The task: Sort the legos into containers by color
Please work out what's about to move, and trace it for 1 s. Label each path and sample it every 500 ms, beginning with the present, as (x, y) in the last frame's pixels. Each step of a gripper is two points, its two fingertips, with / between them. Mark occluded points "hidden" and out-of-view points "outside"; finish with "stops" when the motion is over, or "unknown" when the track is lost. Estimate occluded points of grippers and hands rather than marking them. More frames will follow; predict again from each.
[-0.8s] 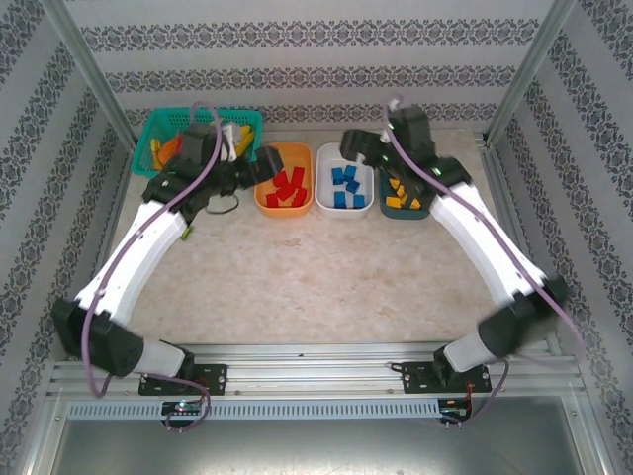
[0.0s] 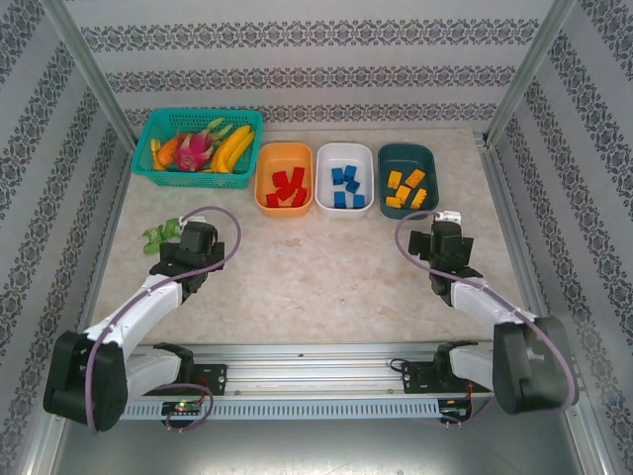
robot's left gripper: (174, 248)/(211, 248) (181, 231)/(216, 228) (186, 230)/(219, 229)
robot's right gripper: (421, 234)/(457, 239) (416, 214)/(449, 217) (413, 214)/(447, 217)

